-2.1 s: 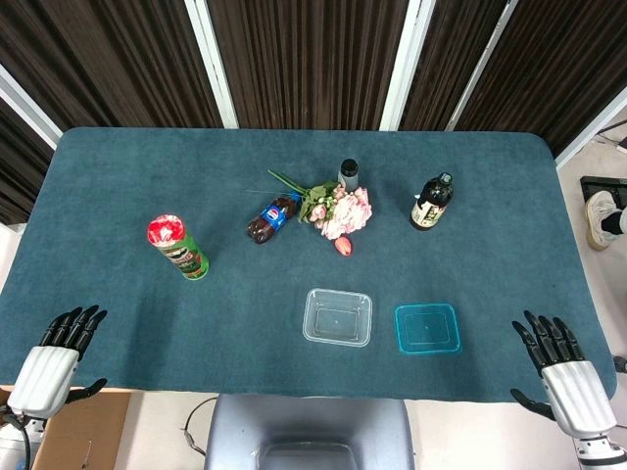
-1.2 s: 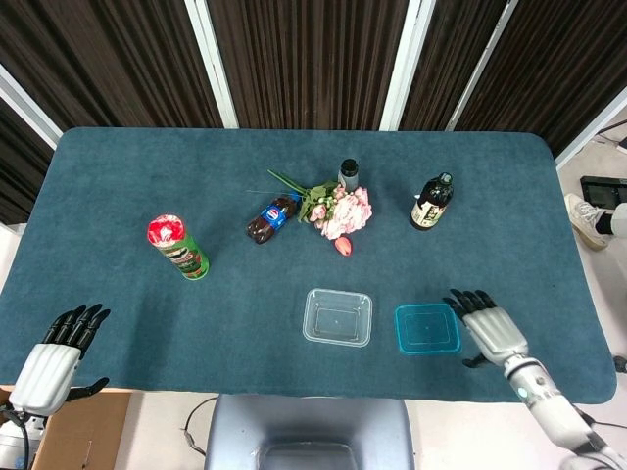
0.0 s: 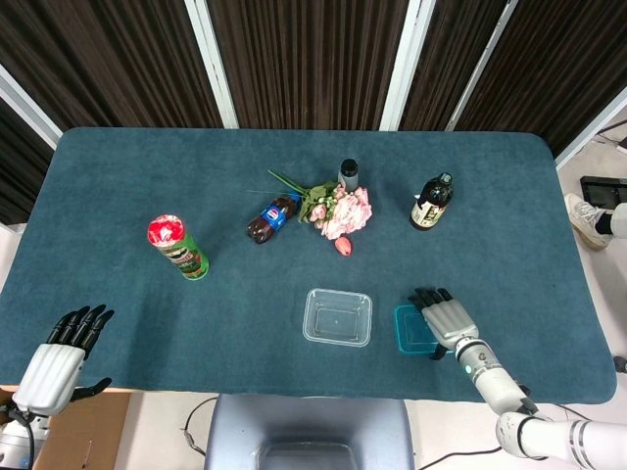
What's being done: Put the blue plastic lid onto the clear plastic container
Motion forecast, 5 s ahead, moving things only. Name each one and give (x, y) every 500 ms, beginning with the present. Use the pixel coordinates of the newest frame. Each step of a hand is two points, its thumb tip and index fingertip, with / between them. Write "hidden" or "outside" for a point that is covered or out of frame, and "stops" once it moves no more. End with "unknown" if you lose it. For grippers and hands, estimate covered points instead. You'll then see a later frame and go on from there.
blue plastic lid: (427, 329) (427, 329) (427, 326) (426, 322) (418, 312) (394, 309) (361, 315) (341, 317) stops
right robot hand: (430, 357)/(409, 298) (430, 357)/(410, 298) (430, 355)/(412, 297) (429, 350)/(412, 293) (419, 341)/(405, 282) (391, 341)/(383, 276) (358, 348)/(354, 282) (339, 348)/(340, 285) (339, 346)/(338, 284) (335, 345)/(334, 284) (334, 344)/(333, 283)

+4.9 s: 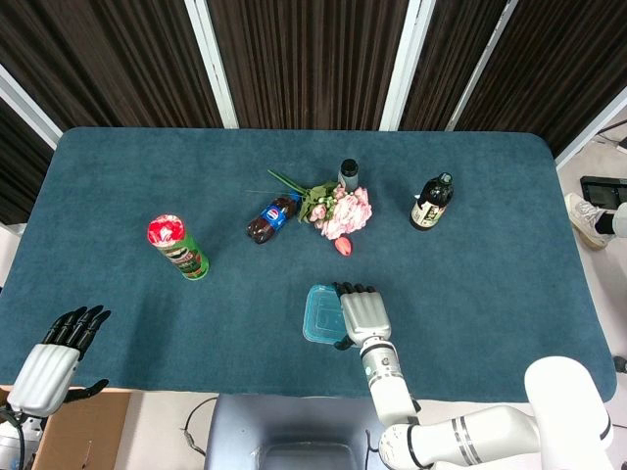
left robot hand: (108, 381)/(111, 311) (107, 381)/(109, 311) (107, 380)/(109, 311) (107, 379)/(109, 309) (108, 378)/(110, 309) (109, 378)/(111, 308) (111, 378)/(115, 309) (106, 373)/(107, 304) (104, 362)/(102, 293) stops
right robot hand: (334, 345)/(333, 283) (333, 343)/(332, 282) (337, 341)/(330, 282) (343, 339)/(330, 281) (347, 341)/(332, 282) (352, 343)/(333, 281) (371, 345)/(349, 280) (352, 336)/(330, 282) (342, 328)/(316, 282) (343, 333)/(313, 291) (339, 333)/(311, 291)

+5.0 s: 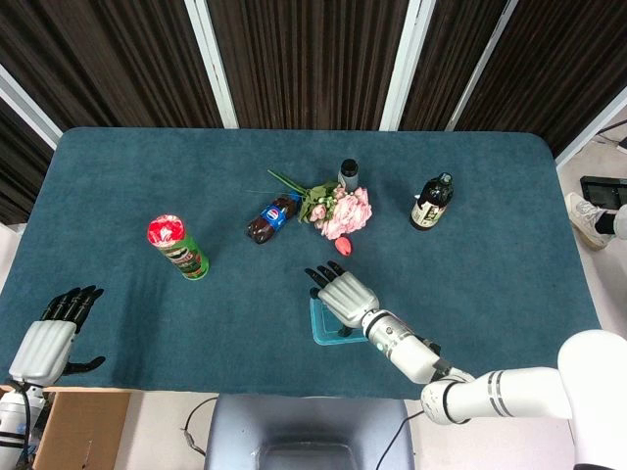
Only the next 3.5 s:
right robot hand: (339, 333)/(311, 291) (338, 334)/(312, 292) (337, 334)/(312, 294) (337, 334)/(313, 294) (337, 332)/(315, 291) (344, 326)/(321, 283) (398, 323)/(376, 265) (466, 343)/(459, 278)

